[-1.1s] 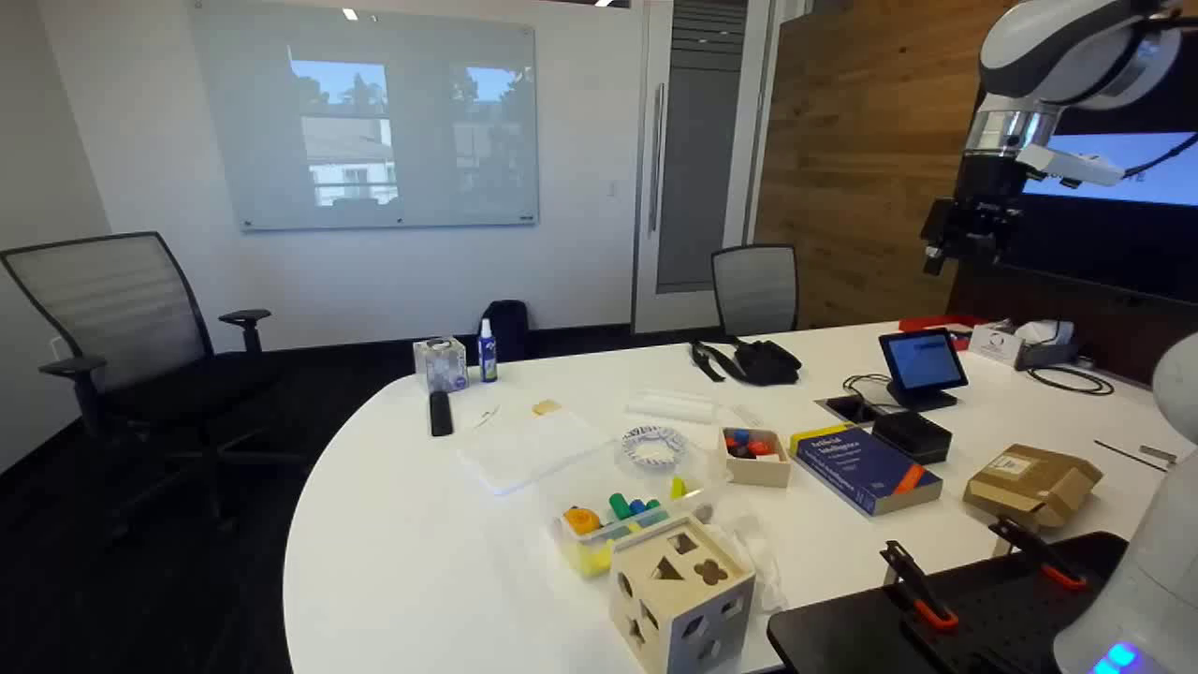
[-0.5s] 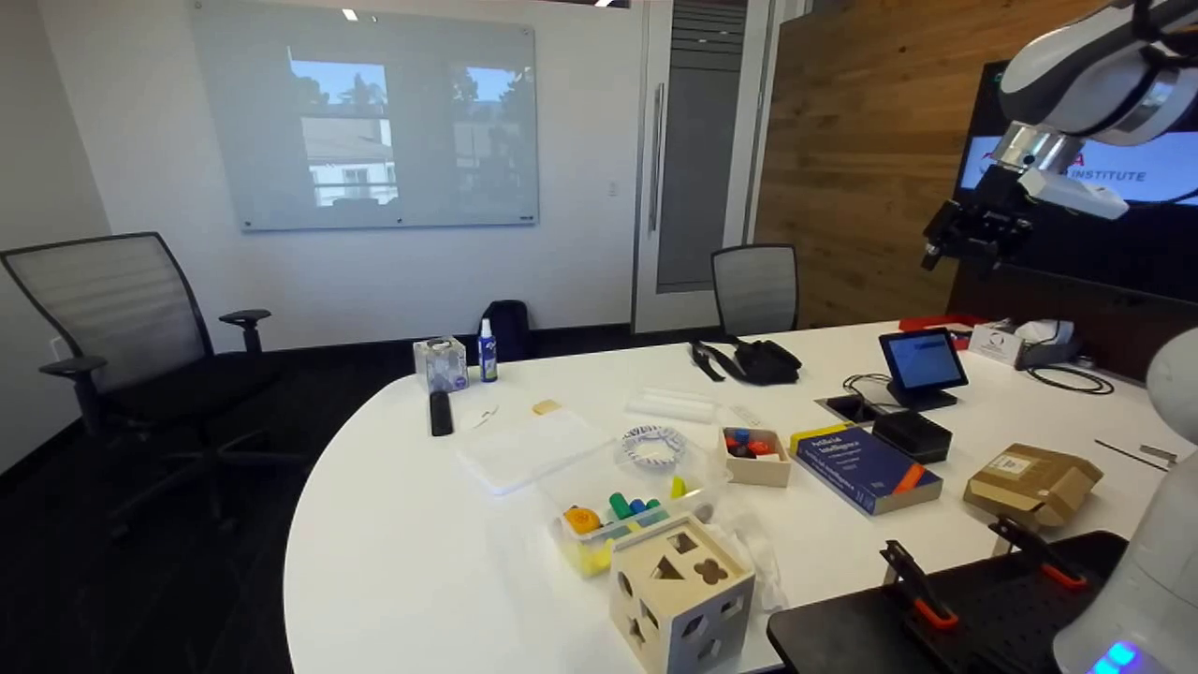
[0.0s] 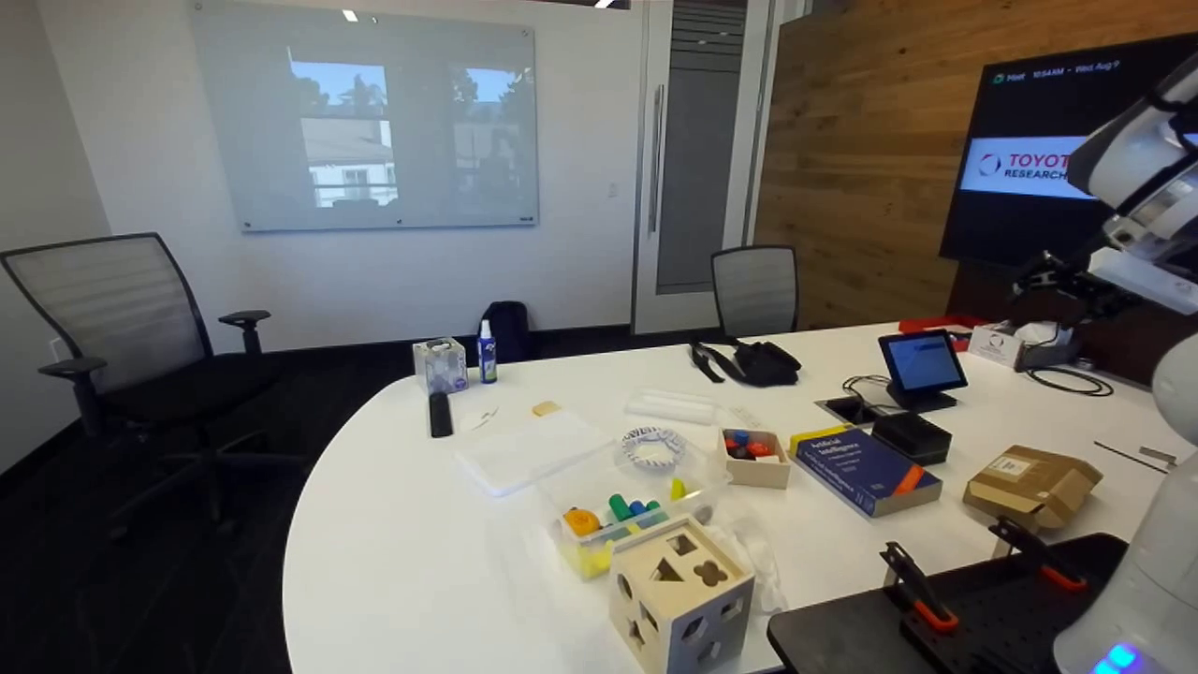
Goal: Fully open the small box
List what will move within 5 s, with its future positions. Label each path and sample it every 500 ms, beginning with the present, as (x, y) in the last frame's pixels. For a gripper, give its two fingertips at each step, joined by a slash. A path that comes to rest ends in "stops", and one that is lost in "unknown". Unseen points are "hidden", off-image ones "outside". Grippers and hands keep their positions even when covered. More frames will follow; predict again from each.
small brown cardboard box: (1031, 487) (1031, 487) (1031, 487) (1031, 487) (1031, 487) (1031, 487) (1029, 486) (1017, 480) (1007, 476) (990, 468) (986, 464)
gripper: (1061, 324)/(1012, 303) (1082, 349)/(1037, 317) (1076, 410)/(1032, 376) (1088, 472)/(1044, 439) (1096, 478)/(1054, 445) (1113, 495)/(1066, 462) (1093, 493)/(1052, 463) (1066, 473)/(1043, 453) (1043, 450)/(1033, 442) (1020, 428)/(1003, 413) (982, 412)/(956, 380)

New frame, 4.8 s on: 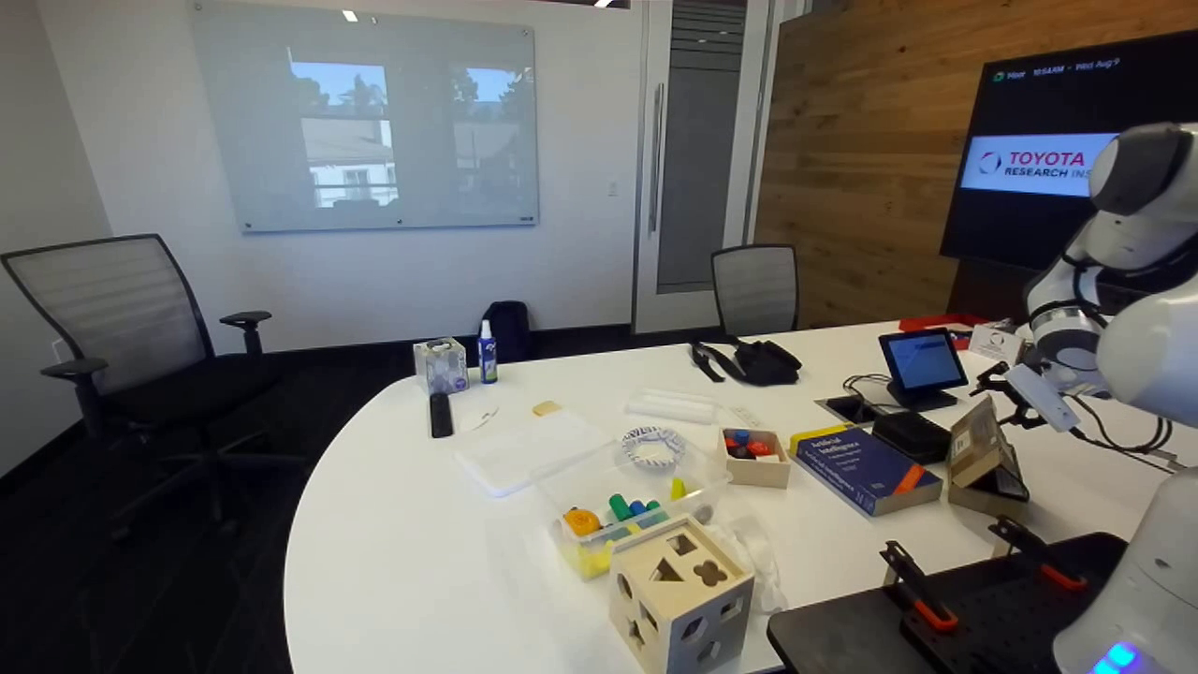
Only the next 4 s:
small brown cardboard box: (986, 464) (984, 465) (979, 468) (987, 477) (993, 484) (996, 487) (1004, 485) (1011, 484) (1016, 483)
gripper: (1000, 422)/(975, 396) (956, 403)/(933, 371) (938, 433)/(911, 402) (955, 456)/(924, 426) (973, 474)/(939, 443) (973, 476)/(939, 445) (981, 485)/(944, 455) (965, 463)/(930, 434) (975, 420)/(937, 395)

